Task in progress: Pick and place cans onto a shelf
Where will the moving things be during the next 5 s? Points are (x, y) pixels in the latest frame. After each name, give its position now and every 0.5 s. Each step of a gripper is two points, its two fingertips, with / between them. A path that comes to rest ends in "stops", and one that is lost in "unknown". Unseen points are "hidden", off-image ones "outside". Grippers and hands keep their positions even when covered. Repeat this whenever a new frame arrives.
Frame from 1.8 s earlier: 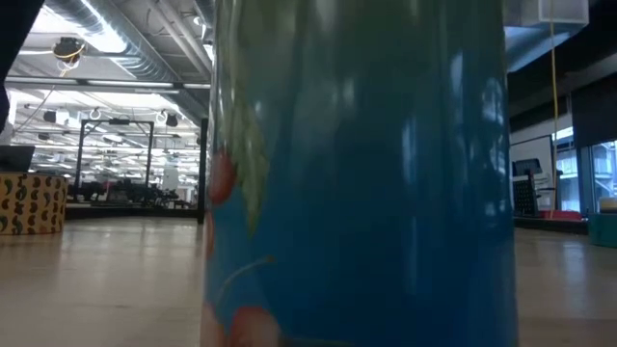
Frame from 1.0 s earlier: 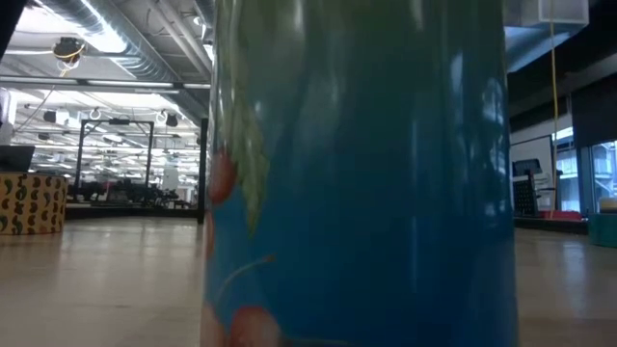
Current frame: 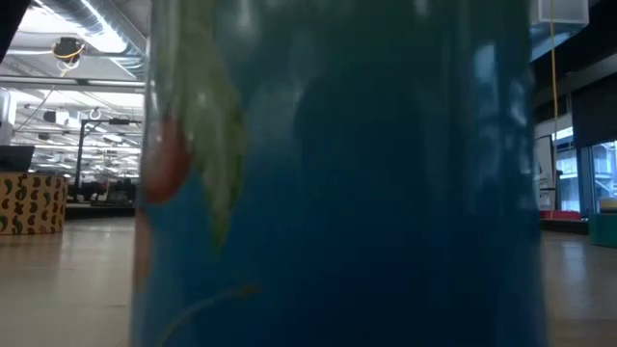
blue and yellow cherries can: (339, 172) (327, 127) (316, 83) (303, 55) (291, 54) (283, 67) (298, 83) (331, 105) (349, 140) (349, 155) (341, 147)
robot's left gripper: (308, 56)/(311, 16) (316, 54)/(317, 46) (323, 16)/(323, 16) outside (277, 17)/(277, 17) (272, 52)/(272, 52) (281, 62)/(281, 62) (323, 78)/(323, 78) (342, 119)/(342, 119) (337, 136)/(337, 136) (331, 123)/(331, 123)

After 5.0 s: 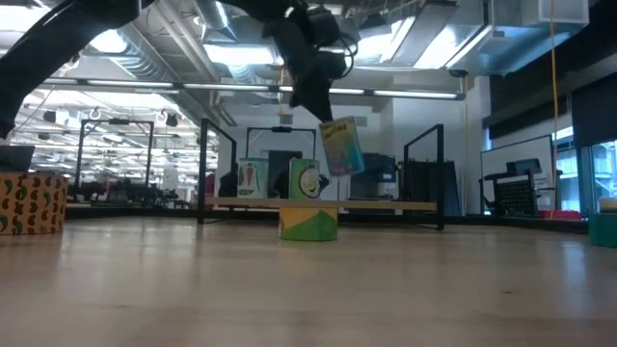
blue and yellow cherries can: (341, 147) (320, 149) (312, 169) (316, 170) (320, 171) stops
robot's left gripper: (331, 123)/(331, 123) (314, 125)/(314, 125) (308, 146)/(308, 146) (311, 152)/(311, 152) (317, 152)/(318, 151) (320, 145)/(322, 144) (324, 82)/(327, 80) outside outside outside outside
robot's right gripper: outside outside outside outside outside outside outside (385, 1)/(381, 7) (350, 71)/(345, 75) (333, 124)/(328, 126) (325, 143)/(320, 145)

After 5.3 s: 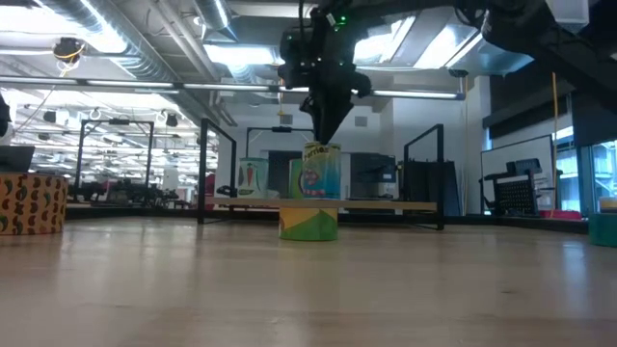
blue and yellow cherries can: (322, 171) (324, 171) (329, 168) (347, 159) (349, 161) (346, 165) (348, 169) (352, 174) stops
robot's right gripper: (322, 151)/(317, 153) (319, 155)/(319, 155) (330, 143)/(330, 143) (350, 141)/(350, 141) (350, 143)/(350, 143) (347, 147)/(347, 147) (347, 151)/(347, 151) (346, 151)/(346, 151) (354, 168)/(354, 168) (356, 164)/(356, 164) (356, 159)/(356, 159)

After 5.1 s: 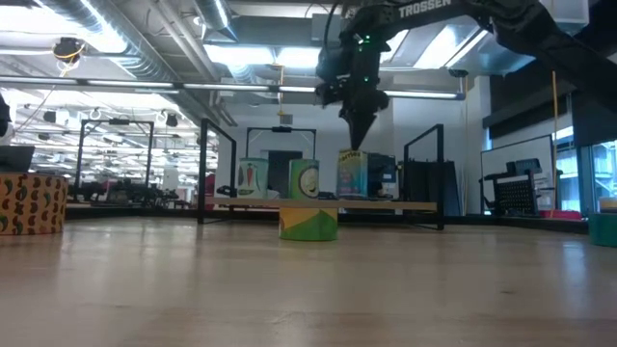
robot's right gripper: (354, 156)/(354, 156) (352, 155)/(352, 155) (353, 156)/(353, 156) (354, 156)/(354, 156) (353, 155)/(353, 155) (353, 155)/(353, 155) (354, 141)/(354, 141) (371, 46)/(370, 46) outside outside outside

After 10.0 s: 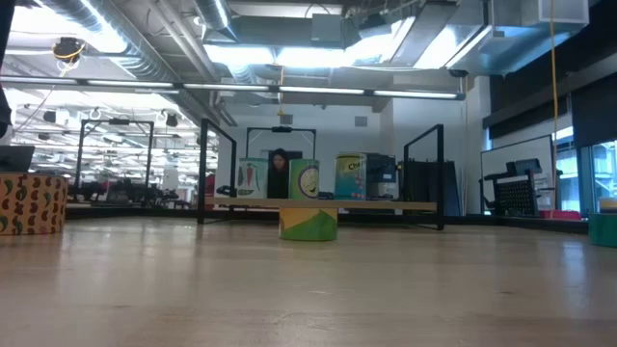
blue and yellow cherries can: hidden (506, 46) (403, 67) (397, 103) (391, 139) (390, 156) (389, 173) stops
robot's right gripper: outside (512, 21)/(512, 21) (416, 45)/(416, 45) (397, 89)/(397, 89) (393, 126)/(393, 126) (397, 141)/(397, 141) (393, 157)/(393, 157) (394, 161)/(394, 161) (396, 162)/(397, 163) (397, 163)/(398, 163) (387, 131)/(388, 131)

